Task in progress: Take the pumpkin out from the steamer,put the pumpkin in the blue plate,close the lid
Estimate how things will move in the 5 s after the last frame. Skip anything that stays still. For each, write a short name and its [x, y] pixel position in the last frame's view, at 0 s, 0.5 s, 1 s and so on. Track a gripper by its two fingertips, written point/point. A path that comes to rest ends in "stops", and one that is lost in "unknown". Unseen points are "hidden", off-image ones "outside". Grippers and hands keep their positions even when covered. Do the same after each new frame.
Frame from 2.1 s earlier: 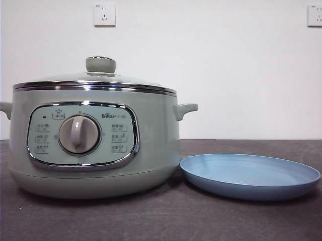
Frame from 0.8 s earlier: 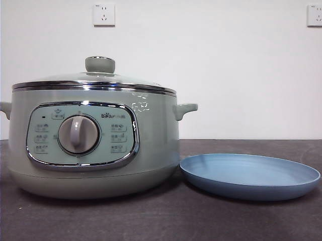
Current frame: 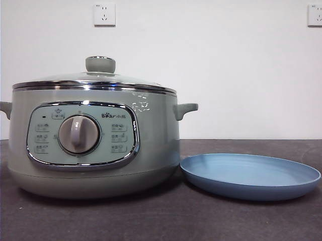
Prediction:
glass steamer lid with knob: [95, 80] [95, 80] [95, 80] [95, 80] [95, 80] [94, 79] [80, 36] [58, 0] hidden hidden hidden
left gripper: outside [31, 7]/[56, 0] [75, 35]/[107, 13] [89, 71]/[125, 62] [91, 72]/[116, 70] [91, 70]/[116, 69] [78, 32]/[106, 30] outside outside outside outside
right gripper: outside [299, 0]/[318, 5] [300, 0]/[319, 6] [302, 0]/[320, 8] [302, 0]/[320, 9] [301, 0]/[320, 9] [283, 0]/[304, 16] [219, 0]/[248, 31] [142, 18]/[178, 47] [88, 88]/[128, 96] [83, 127]/[121, 123]

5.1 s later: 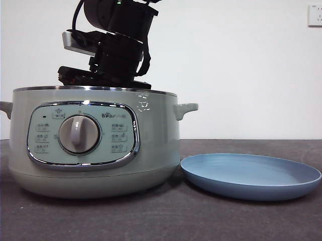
glass steamer lid with knob: hidden hidden hidden hidden hidden [64, 11] [81, 46] [90, 74] [94, 78] [95, 81] [95, 81]
small orange pumpkin: hidden [222, 31] [252, 95] [251, 148] [255, 164] stops
left gripper: outside outside outside outside outside outside [76, 32]/[103, 32] [87, 64]/[113, 64] [89, 68]/[116, 67] [85, 65]/[120, 58] outside
right gripper: [83, 132]/[121, 126] [196, 36]/[238, 24] [223, 102]/[267, 87] [222, 151]/[265, 140] [224, 154]/[270, 148] [226, 106]/[276, 110] [236, 50]/[286, 59] [243, 46]/[293, 55] [243, 47]/[294, 55] [247, 38]/[298, 46] [257, 0]/[305, 2]

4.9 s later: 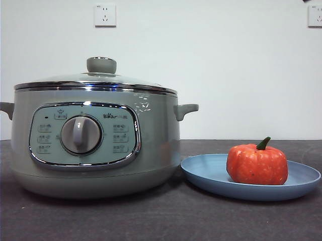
right gripper: [257, 0]/[305, 2] outside [277, 0]/[306, 10] [277, 0]/[306, 10] [277, 0]/[306, 10] [277, 0]/[306, 10] [277, 0]/[306, 10] [277, 0]/[306, 10] [279, 0]/[308, 10] [284, 0]/[313, 11] outside

